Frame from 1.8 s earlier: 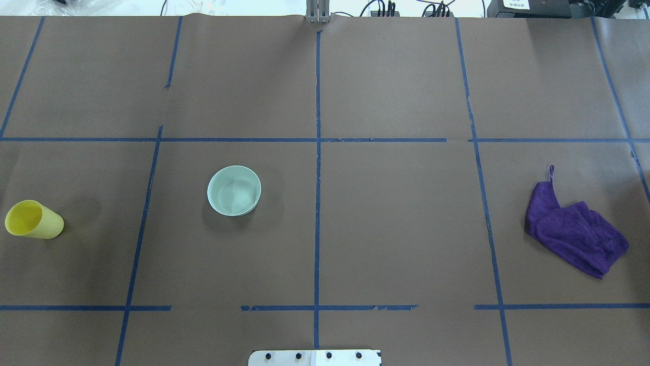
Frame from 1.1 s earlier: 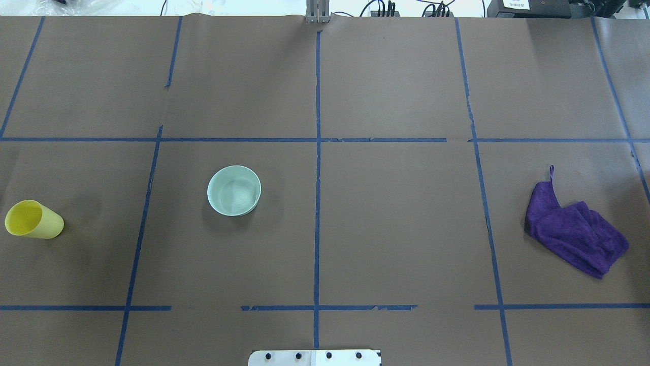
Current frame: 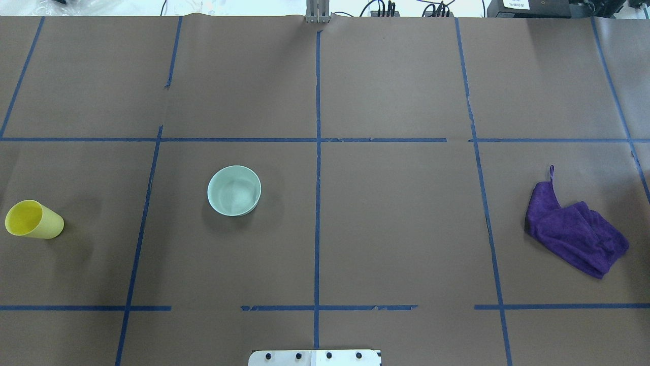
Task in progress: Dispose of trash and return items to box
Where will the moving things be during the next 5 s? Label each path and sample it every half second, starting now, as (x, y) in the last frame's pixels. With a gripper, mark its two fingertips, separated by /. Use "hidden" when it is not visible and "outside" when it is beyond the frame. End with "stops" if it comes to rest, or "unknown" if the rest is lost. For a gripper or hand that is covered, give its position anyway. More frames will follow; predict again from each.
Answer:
yellow cup: (34, 220) (34, 220) (34, 220) (34, 220) (34, 219) (35, 211) (41, 202) (33, 192) (24, 182) (19, 177) hidden
left gripper: outside (11, 193)/(0, 201) (17, 201)/(4, 210) (24, 209)/(8, 219) (28, 216)/(12, 225) (25, 212)/(20, 216) (30, 203)/(25, 207) (21, 192)/(16, 196) (10, 182)/(6, 186) (4, 176)/(0, 180) outside
right gripper: outside outside outside outside outside outside outside outside outside (582, 195)/(616, 197) (574, 205)/(596, 208)

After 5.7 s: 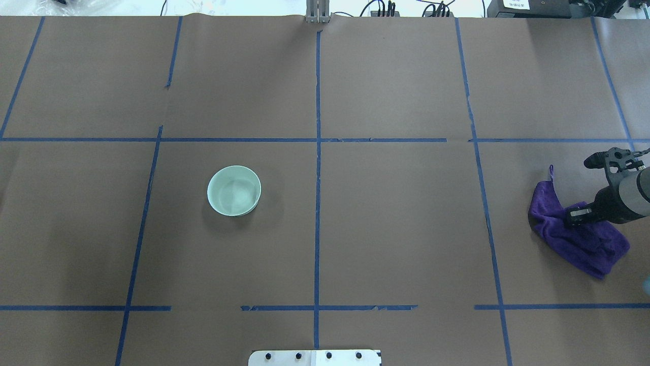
purple cloth: (577, 230) (578, 229) (588, 226) (602, 207) (625, 190) (640, 190) (646, 202) hidden hidden hidden hidden
right gripper: (564, 219)/(571, 222) (569, 217)/(573, 220) (592, 200)/(597, 203) (628, 179)/(632, 183) outside outside outside outside outside outside outside

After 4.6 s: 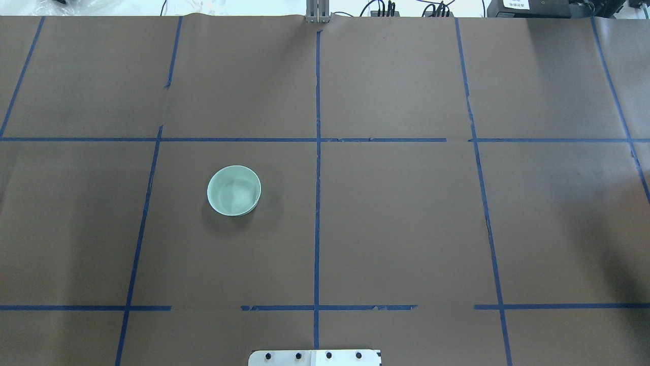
left gripper: outside outside outside outside (59, 143)/(25, 155) (122, 166)/(86, 179) (190, 182)/(165, 191) (232, 193)/(212, 202) (234, 196)/(215, 205) (229, 194)/(220, 200) (225, 186)/(220, 191)

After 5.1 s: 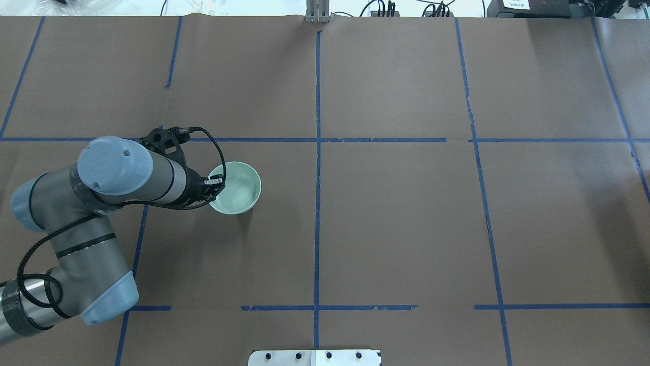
pale green bowl: (234, 188) (201, 148) (149, 124) (60, 100) hidden hidden hidden hidden hidden hidden hidden
left gripper: (224, 183)/(219, 188) (188, 143)/(183, 152) (131, 119)/(128, 127) (38, 101)/(36, 106) outside outside outside outside outside outside outside

